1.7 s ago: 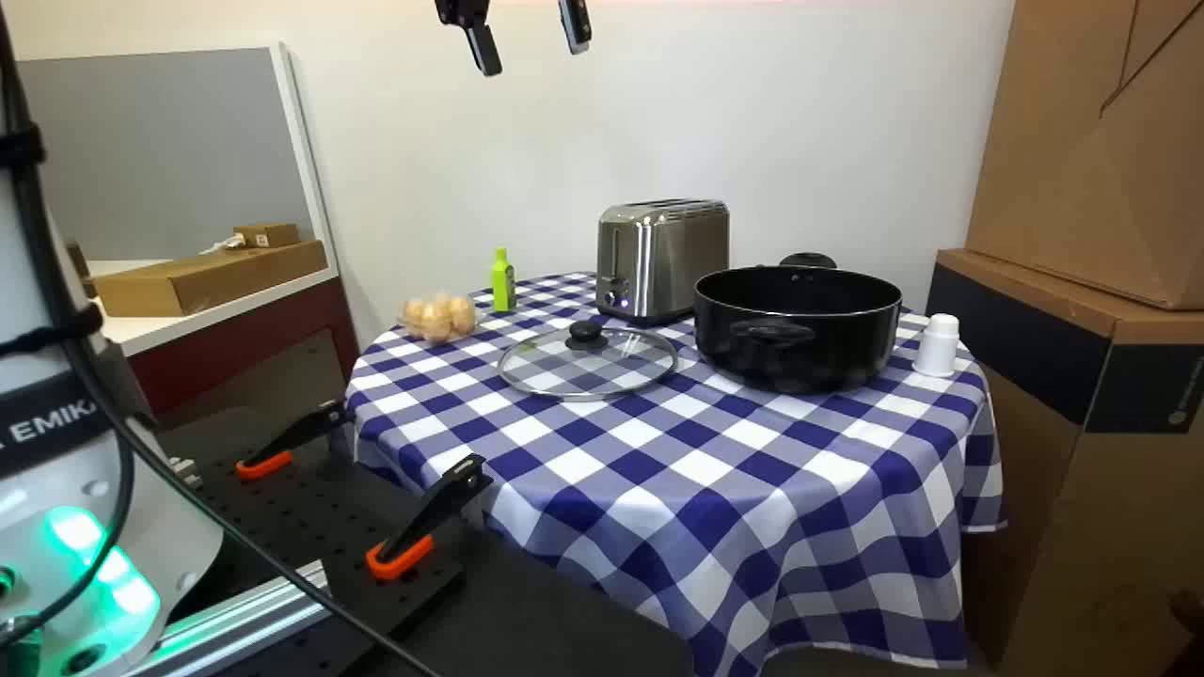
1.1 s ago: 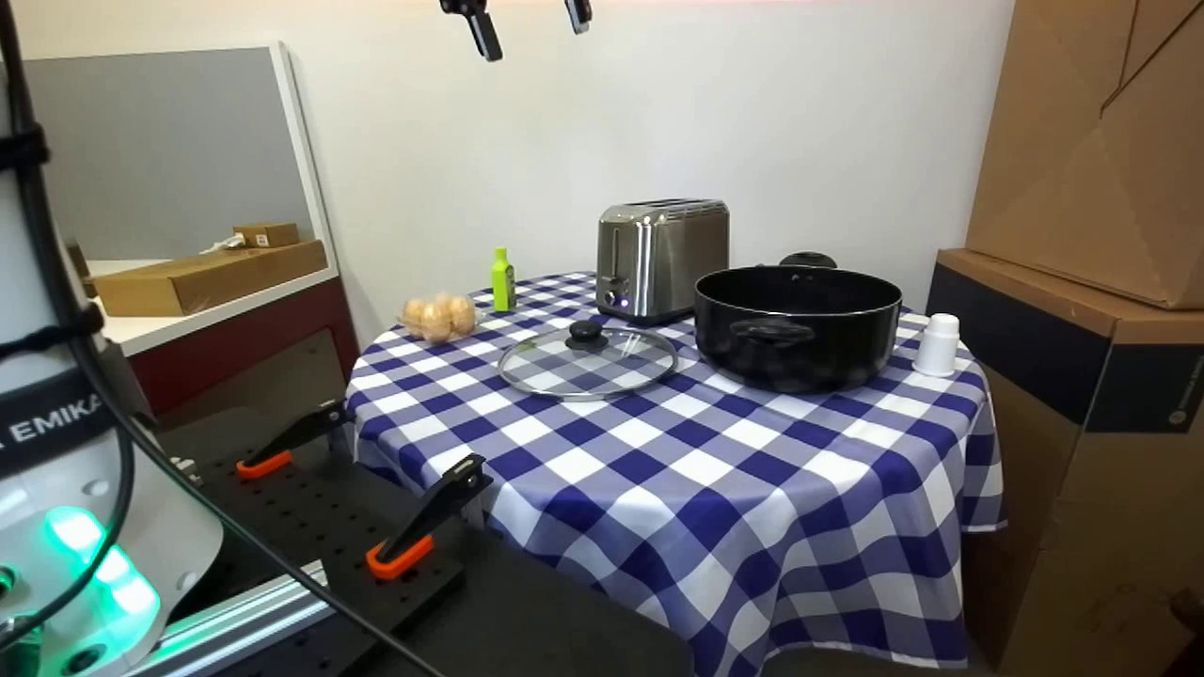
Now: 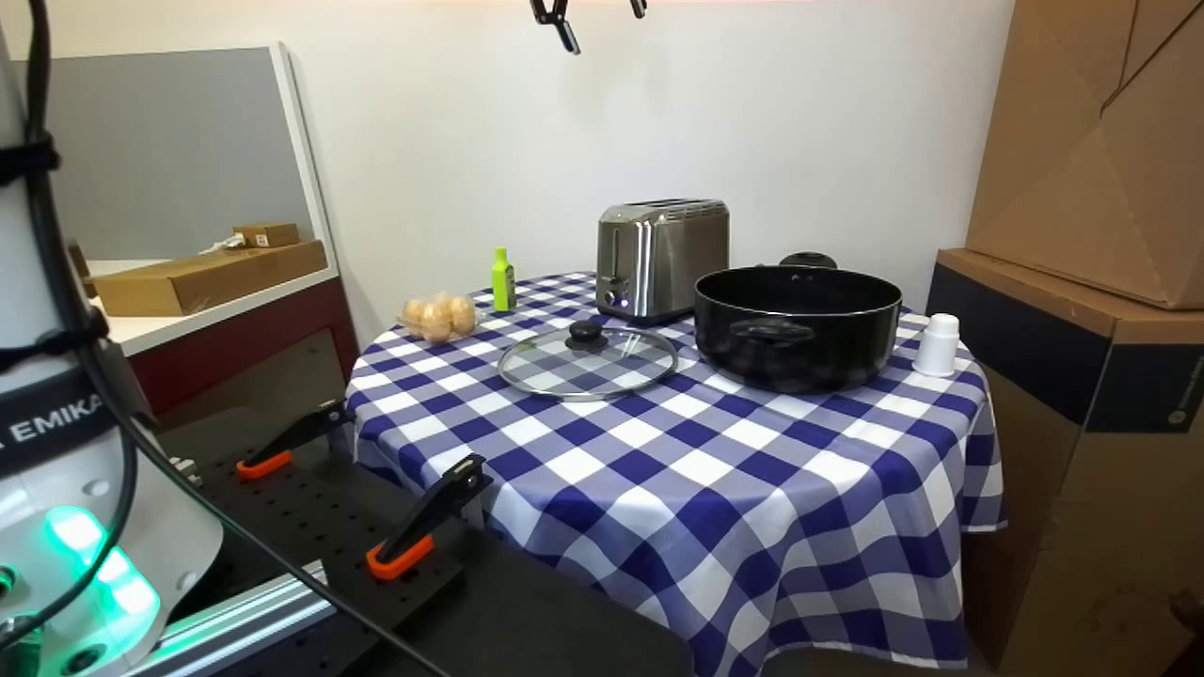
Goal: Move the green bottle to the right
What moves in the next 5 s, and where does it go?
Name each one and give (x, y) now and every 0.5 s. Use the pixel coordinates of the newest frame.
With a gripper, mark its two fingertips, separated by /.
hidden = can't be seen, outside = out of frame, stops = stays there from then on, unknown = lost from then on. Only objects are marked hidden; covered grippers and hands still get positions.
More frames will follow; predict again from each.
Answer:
gripper: (640, 19)/(582, 54) (598, 50)/(546, 82) (573, 77)/(520, 106) (572, 80)/(520, 108) (534, 122)/(483, 139) (538, 166)/(490, 178) (540, 210)/(493, 217) (530, 237)/(483, 241) (529, 250)/(484, 251) (533, 262)/(490, 263) (523, 270)/(495, 271)

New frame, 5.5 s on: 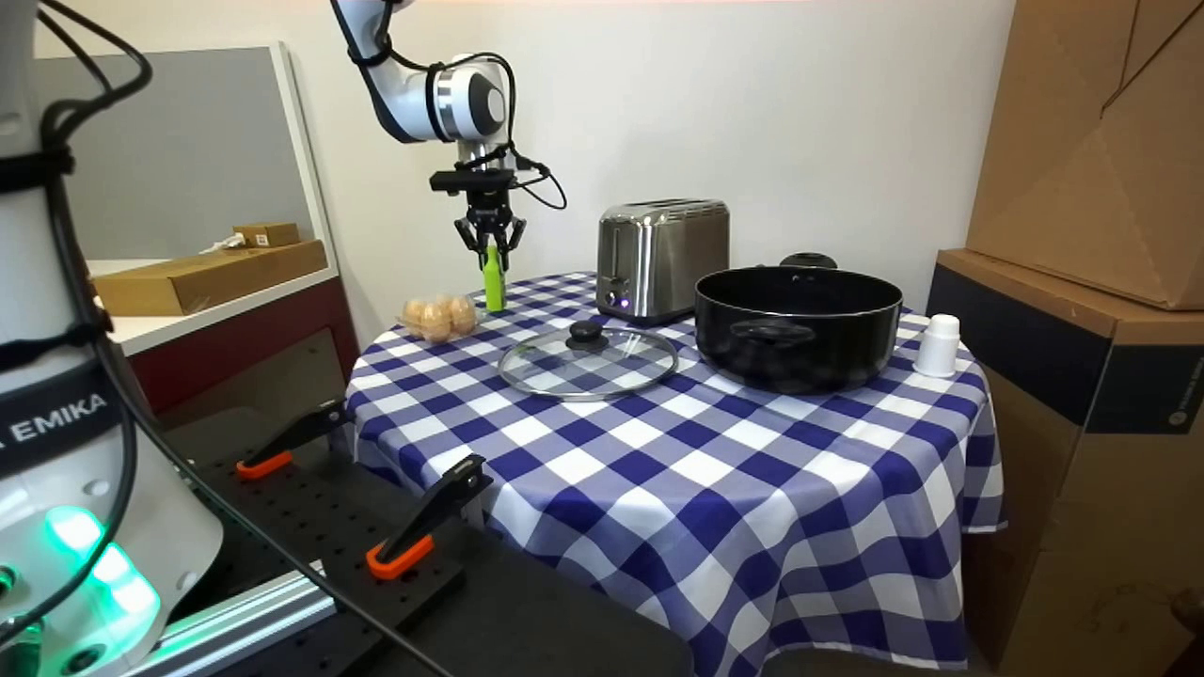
green bottle: (495, 280) (497, 247) (514, 244) (533, 243) (558, 255) (599, 299) (635, 345) (644, 384) (653, 367) stops
gripper: (504, 272)/(489, 272) (504, 238)/(489, 238) (523, 220)/(508, 221) (531, 220)/(515, 217) (572, 247)/(558, 240) (615, 287)/(601, 278) (653, 341)/(638, 331) (661, 382)/(646, 371) (668, 357)/(654, 348) (666, 351)/(651, 342) (677, 365)/(662, 358)

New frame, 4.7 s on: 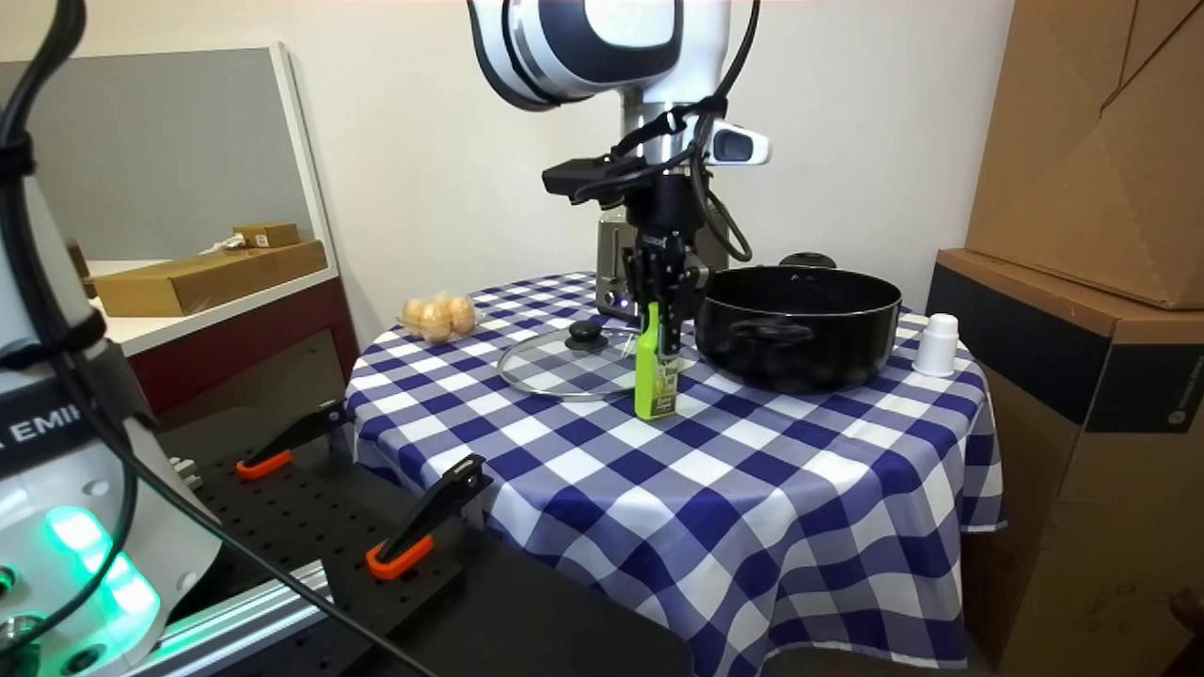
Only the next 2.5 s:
gripper: (670, 358)/(655, 350) (681, 367)/(665, 358) (699, 352)/(661, 333) (685, 287)/(642, 269) (590, 169)/(542, 153) (507, 77)/(456, 38)

